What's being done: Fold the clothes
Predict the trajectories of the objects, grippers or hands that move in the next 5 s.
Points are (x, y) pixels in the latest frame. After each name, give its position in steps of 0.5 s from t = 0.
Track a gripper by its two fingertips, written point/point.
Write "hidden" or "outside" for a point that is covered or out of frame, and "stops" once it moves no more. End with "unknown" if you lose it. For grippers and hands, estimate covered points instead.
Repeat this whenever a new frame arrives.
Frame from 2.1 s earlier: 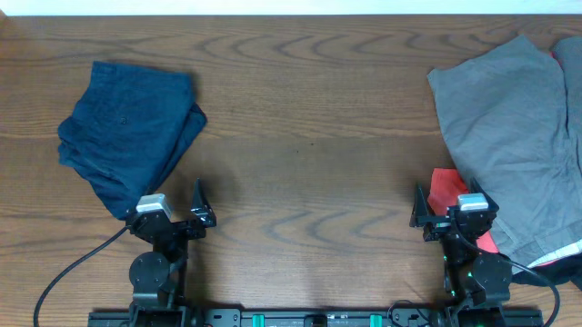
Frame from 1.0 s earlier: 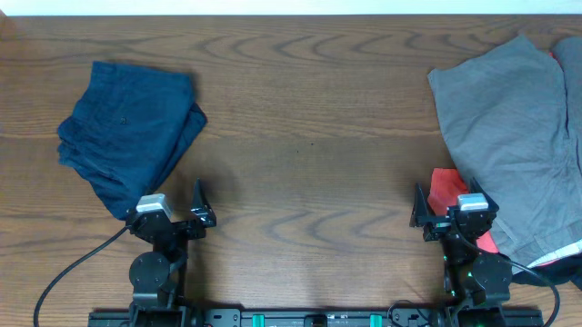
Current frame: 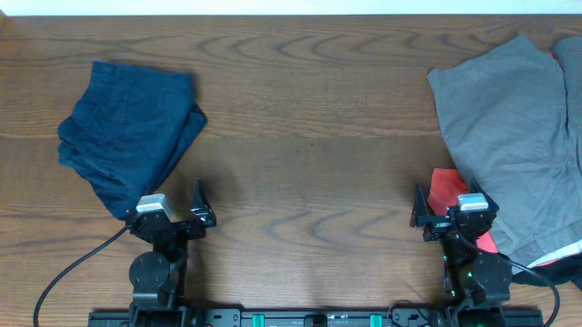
grey shorts: (526, 150) (526, 150) (526, 150) (526, 150) (526, 150) (526, 150) (526, 150) (526, 150) (526, 150) (526, 150) (507, 151)
red printed T-shirt: (514, 173) (514, 173) (514, 173) (514, 173) (514, 173) (514, 173) (514, 173) (514, 173) (514, 173) (514, 173) (490, 170)
black garment: (541, 256) (541, 256) (541, 256) (541, 256) (541, 256) (541, 256) (541, 256) (541, 256) (541, 256) (541, 256) (513, 254)
robot's left gripper: (152, 189)/(197, 180) (152, 189)/(197, 180) (152, 189)/(197, 180) (153, 189)/(198, 180) (167, 194)/(210, 188) (166, 193)/(211, 184) (173, 199)/(216, 189) stops
robot's right gripper: (417, 184)/(468, 179) (417, 184)/(468, 179) (417, 184)/(468, 179) (412, 184)/(460, 180) (409, 183)/(455, 180) (424, 155)/(471, 159) (448, 163)/(481, 167) (470, 173)/(470, 173) (482, 129)/(483, 129) (460, 152)/(481, 157) (467, 168)/(467, 168)

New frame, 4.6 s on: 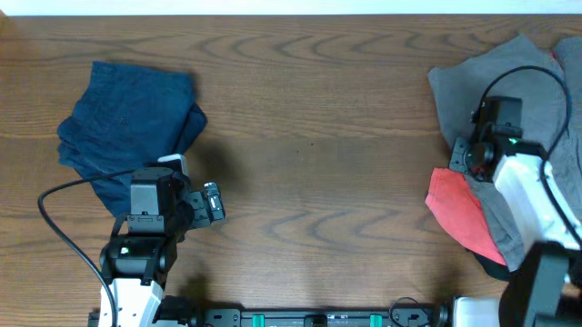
grey shorts: (526, 150) (502, 151) (479, 153) (454, 154) (436, 154) (436, 154) (436, 154) (436, 154) (436, 153) (423, 138) (346, 126)
red printed T-shirt: (514, 173) (484, 169) (455, 166) (425, 163) (406, 161) stops
black garment: (541, 256) (506, 253) (470, 250) (437, 247) (418, 245) stops
robot's left gripper: (174, 200)/(217, 190) (174, 200)/(217, 190) (174, 200)/(217, 190) (174, 200)/(217, 189) (175, 200)/(217, 189) (183, 197)/(219, 176) (255, 176)/(289, 167) (315, 173)/(347, 172) (357, 171)/(359, 171) (335, 96)/(336, 95) (217, 103)/(218, 102)
robot's right gripper: (458, 158)/(479, 163) (467, 168)/(467, 168) (438, 137)/(438, 137) (345, 131)/(345, 131) (340, 132)/(341, 132) (384, 146)/(406, 147) (451, 168)/(480, 182) (454, 170)/(482, 185) (453, 171)/(480, 185) (449, 175)/(474, 188) (438, 181)/(458, 189)

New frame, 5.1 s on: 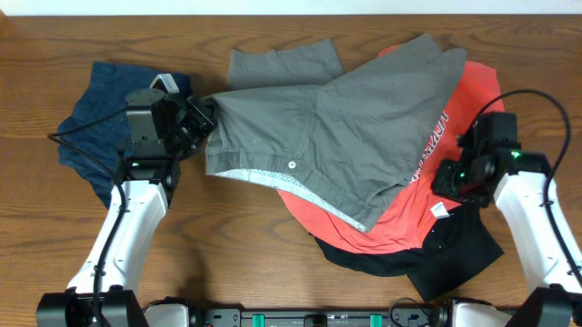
grey shorts: (331, 125) (332, 126) (325, 141) (319, 149) (312, 151) stops
red printed T-shirt: (402, 163) (403, 163) (438, 185) (452, 196) (453, 198) (467, 191) (482, 187) (490, 190) (498, 193) (517, 189) (522, 189)
black garment: (418, 245) (418, 245) (462, 263) (480, 271) (480, 271) (489, 269) (498, 267) (505, 266) (511, 265) (518, 262) (522, 262)
robot's left gripper: (213, 104)/(213, 103) (213, 117)/(214, 116) (214, 125)/(215, 124) (193, 132)/(194, 131) (193, 136)/(194, 136) (193, 138)/(194, 137) stops
robot's right gripper: (432, 186)/(447, 191) (421, 192)/(426, 193) (496, 212)/(498, 214) (512, 207)/(519, 217) (446, 163)/(455, 166) (448, 144)/(458, 147) (567, 182)/(575, 192) (516, 139)/(527, 150) (458, 183)/(475, 191) (524, 208)/(538, 223) (539, 167)/(552, 182)

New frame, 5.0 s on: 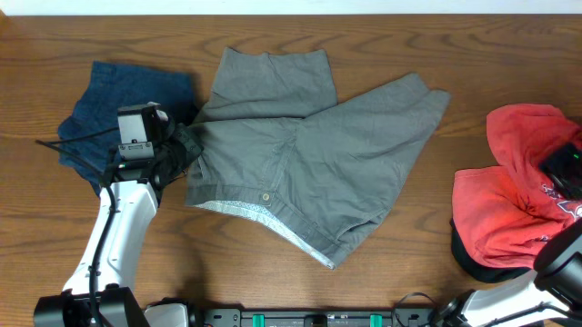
grey shorts: (308, 151) (308, 151) (308, 151) (303, 143) (302, 140) (301, 139) (301, 145) (325, 150) (345, 154) (341, 153) (324, 149)
red printed T-shirt: (522, 189) (522, 189) (527, 189) (535, 189) stops
robot's left gripper: (193, 142)/(194, 141) (194, 144)/(195, 143) (194, 144)/(195, 143) (193, 113)/(194, 112) (186, 175)/(220, 152) (219, 202)/(253, 181) (249, 229)/(287, 214) (276, 249)/(315, 235) (299, 274)/(339, 257) (331, 275)/(332, 275) (265, 242)/(266, 242)
robot's right gripper: (539, 167)/(552, 182) (463, 188)/(474, 194) (479, 218)/(485, 223) (497, 191)/(501, 197) (445, 143)/(464, 154) (424, 118)/(439, 127) (442, 145)/(442, 145) (494, 174)/(494, 174) (484, 173)/(484, 173) (484, 174)/(484, 174) (463, 205)/(463, 205)

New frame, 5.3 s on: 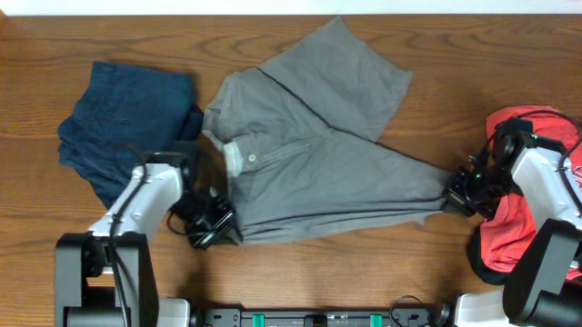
grey shorts: (313, 148) (313, 161) (313, 161) (323, 156) (339, 147) (355, 138) stops
robot's left gripper: (236, 244)/(237, 244) (221, 253)/(222, 252) (210, 252)/(229, 239) (211, 250)/(230, 237) (220, 217)/(237, 205) (224, 224)/(244, 208) (223, 236)/(248, 224) (234, 235)/(262, 240) (256, 227)/(283, 217) (265, 231)/(280, 215) (270, 219)/(270, 218)
robot's right gripper: (444, 209)/(444, 209) (439, 161)/(460, 174) (408, 117)/(432, 128) (398, 107)/(398, 107) (437, 72)/(437, 72) (445, 110)/(454, 118) (464, 158)/(473, 166) (451, 201)/(459, 209) (437, 230)/(443, 237) (439, 241)/(443, 246) (438, 258)/(442, 264)

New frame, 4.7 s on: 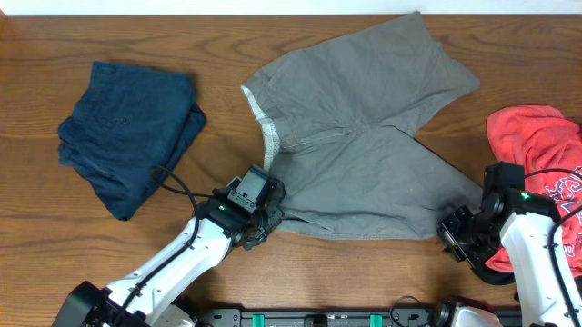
grey shorts: (358, 136) (355, 138) (351, 140) (350, 141) (350, 141) (350, 141) (350, 141) (349, 143) (342, 145) (339, 139) (345, 132)
robot's left gripper: (268, 222)/(273, 218) (268, 216)/(269, 215) (252, 217)/(253, 216) (250, 221)/(251, 220) (250, 221)/(250, 220) (249, 221)/(250, 220) (248, 220)/(249, 220) (248, 221)/(249, 220) (243, 224)/(244, 223) (231, 220)/(232, 220) (224, 185)/(225, 184)
robot's right gripper: (439, 243)/(443, 249) (442, 256)/(445, 262) (451, 248)/(455, 256) (454, 238)/(461, 254) (444, 241)/(448, 248) (438, 234)/(446, 249) (443, 228)/(460, 258) (451, 240)/(455, 247) (453, 241)/(453, 241) (497, 184)/(497, 184) (496, 104)/(496, 104)

